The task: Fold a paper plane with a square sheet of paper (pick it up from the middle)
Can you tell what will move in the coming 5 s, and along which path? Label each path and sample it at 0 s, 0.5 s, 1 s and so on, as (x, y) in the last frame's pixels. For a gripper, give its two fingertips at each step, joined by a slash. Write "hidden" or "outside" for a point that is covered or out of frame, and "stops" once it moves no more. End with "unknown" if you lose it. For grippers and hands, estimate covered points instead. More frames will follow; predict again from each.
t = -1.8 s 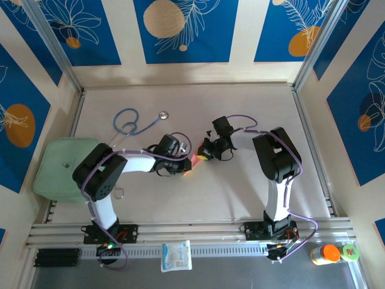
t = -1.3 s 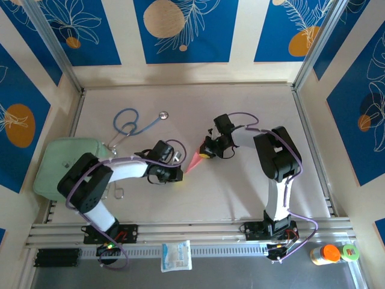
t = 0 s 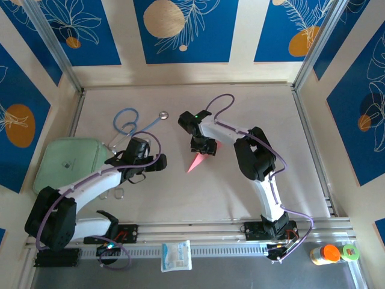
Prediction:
pink paper plane: (205, 151) (205, 152) (195, 144) (187, 150) (182, 158) (182, 157) (183, 157) (184, 156) stops
robot's left gripper: (143, 163)/(162, 160) (143, 164)/(162, 161) (138, 164)/(156, 158) (135, 163)/(150, 154) (153, 162)/(163, 155) (172, 158)/(176, 155) (174, 158)/(176, 157) (173, 159)/(173, 159) (171, 158)/(171, 158) (171, 155)/(175, 152) (179, 163)/(182, 161)
robot's right gripper: (202, 151)/(212, 153) (206, 152)/(212, 152) (202, 142)/(203, 142) (182, 148)/(182, 148) (188, 153)/(189, 153) (188, 154)/(189, 154) (189, 154)/(190, 154) (191, 154)/(192, 154) (197, 155)/(197, 155) stops

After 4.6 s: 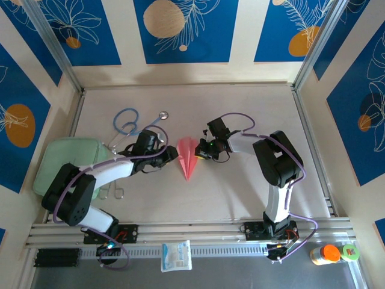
pink paper plane: (188, 156) (187, 155) (187, 155) (187, 156) (187, 157) (186, 157) (186, 158) (182, 156) (177, 156) (176, 159) (175, 160)
robot's left gripper: (173, 158)/(178, 155) (180, 163)/(183, 161) (183, 163)/(186, 161) (184, 166)/(190, 164) (184, 167)/(193, 164) (182, 167)/(190, 165) (184, 165)/(189, 163) (182, 163)/(183, 163) (172, 163)/(173, 163) (171, 164)/(173, 165) (171, 166)/(173, 166)
robot's right gripper: (196, 155)/(197, 155) (195, 154)/(196, 154) (195, 153)/(195, 153) (192, 153)/(193, 153) (192, 154)/(192, 154) (192, 154)/(192, 154) (191, 153)/(192, 154) (198, 143)/(208, 147) (209, 144)/(220, 149) stops

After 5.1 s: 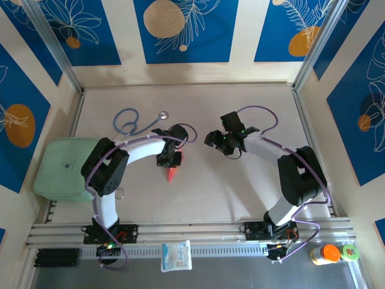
pink paper plane: (175, 160) (183, 143) (187, 138) (190, 133) (188, 132) (186, 131) stops
robot's left gripper: (171, 166)/(172, 166) (180, 147)/(181, 147) (188, 140)/(189, 140) (186, 139)/(190, 139) (181, 138)/(191, 138) (181, 138)/(190, 137) (182, 130)/(192, 129) (172, 121)/(186, 119) (122, 128)/(145, 124) (103, 143)/(126, 142) (112, 143)/(133, 144)
robot's right gripper: (208, 143)/(218, 148) (213, 140)/(223, 145) (214, 142)/(225, 147) (215, 143)/(225, 148) (215, 143)/(225, 149) (215, 143)/(225, 149) (215, 144)/(225, 149) (220, 132)/(233, 138) (245, 116)/(266, 123) (253, 138)/(274, 142) (245, 133)/(265, 133)

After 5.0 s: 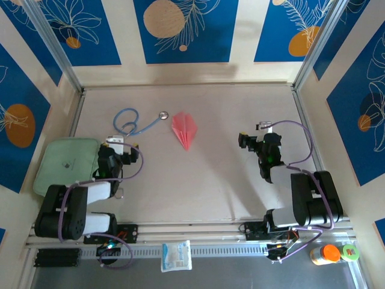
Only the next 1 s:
robot's left gripper: (112, 143)/(133, 144) (117, 138)/(137, 140) (117, 135)/(137, 137)

